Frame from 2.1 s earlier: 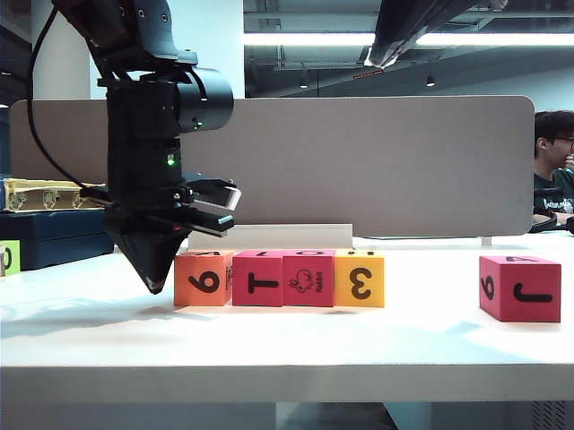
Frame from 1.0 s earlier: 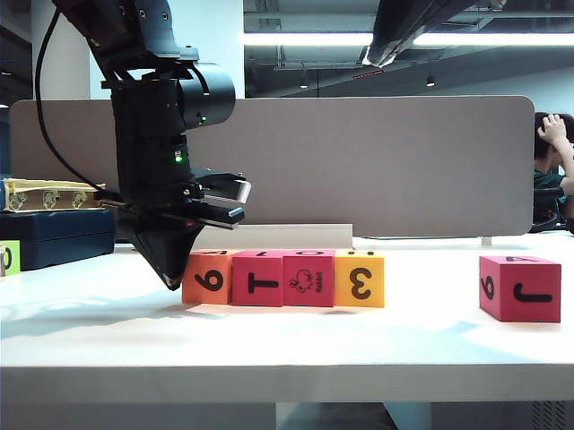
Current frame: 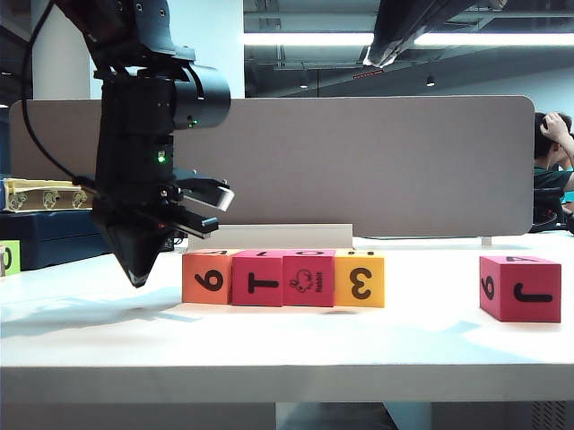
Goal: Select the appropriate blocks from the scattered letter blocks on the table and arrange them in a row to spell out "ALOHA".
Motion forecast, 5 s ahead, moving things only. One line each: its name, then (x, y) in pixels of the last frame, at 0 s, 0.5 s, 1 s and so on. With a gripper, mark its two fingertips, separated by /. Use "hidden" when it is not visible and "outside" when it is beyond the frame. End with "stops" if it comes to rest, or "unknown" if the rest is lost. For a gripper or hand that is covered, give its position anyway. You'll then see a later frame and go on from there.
red block marked A and J: (519, 288) (519, 288) (519, 288) (519, 288) (519, 288) (519, 288) (519, 288) (519, 288) (505, 287) (484, 285) (454, 282)
robot's left gripper: (139, 287)/(140, 288) (173, 261)/(174, 261) (187, 262)/(188, 262) (152, 229)/(153, 229) (226, 74)/(227, 74) (227, 32)/(228, 31) (231, 28)/(232, 27) stops
robot's right gripper: (372, 52)/(374, 53) (372, 52)/(374, 53) (371, 51)/(373, 53) (381, 59)/(383, 60) (459, 130)/(462, 131) (456, 200)/(543, 208) (480, 247)/(571, 257) (484, 269)/(545, 275) (469, 263)/(519, 271) (461, 260)/(513, 269) (411, 248)/(457, 258)

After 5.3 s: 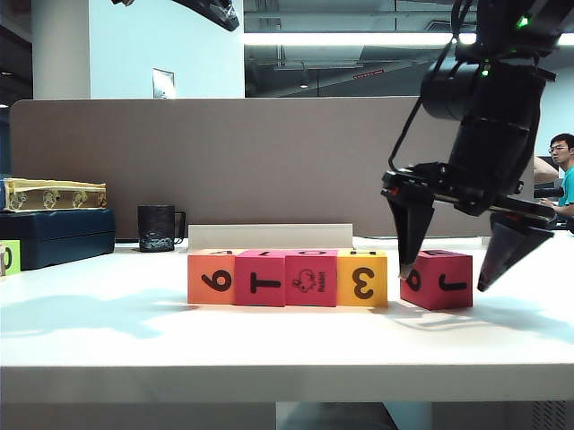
red block marked A and J: (436, 279) (436, 279) (436, 279) (436, 279) (436, 279) (427, 279) (413, 279) stops
robot's left gripper: (233, 27)/(234, 25) (232, 27)/(234, 25) (232, 27)/(234, 26) (232, 27)/(234, 25) (232, 27)/(234, 25) (234, 26)/(235, 24) (234, 25)/(236, 24) (235, 25)/(237, 23) (203, 48)/(205, 47) (183, 90)/(185, 90) (179, 53)/(181, 52)
robot's right gripper: (393, 266)/(460, 283) (378, 229)/(450, 249) (433, 224)/(447, 227) (456, 228)/(459, 229) (465, 252)/(466, 252) (456, 263)/(458, 263) (432, 259)/(434, 259) (433, 259)/(435, 260) (438, 196)/(440, 196) (448, 83)/(449, 84) (421, 18)/(423, 19)

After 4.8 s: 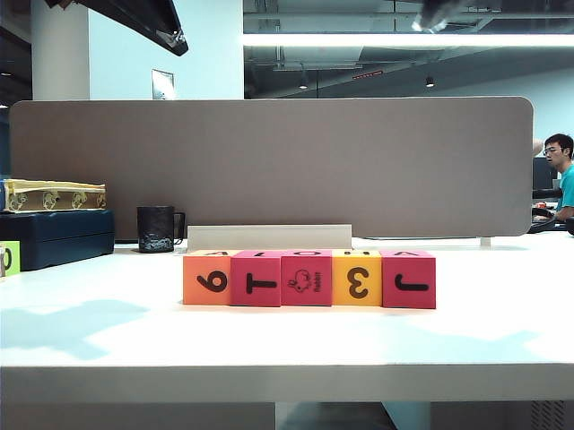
robot's left gripper: (182, 51)/(183, 50) (176, 55)/(177, 54) (131, 30)/(133, 29) outside outside outside outside outside outside stops
robot's right gripper: (428, 21)/(430, 23) (423, 19)/(425, 21) (477, 42)/(479, 42) (545, 155)/(547, 156) (544, 194)/(546, 195) stops

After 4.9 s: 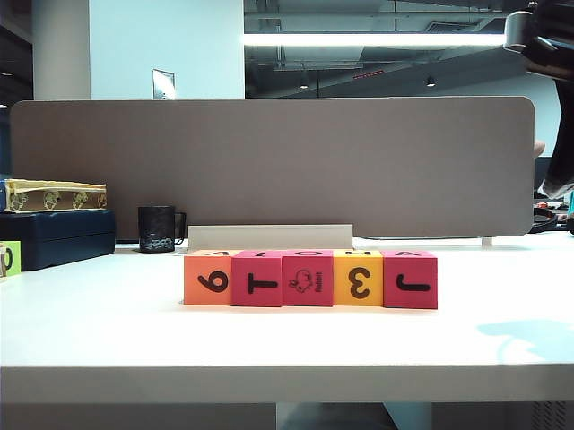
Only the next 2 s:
robot's right gripper: (544, 195)/(547, 195) outside outside outside outside

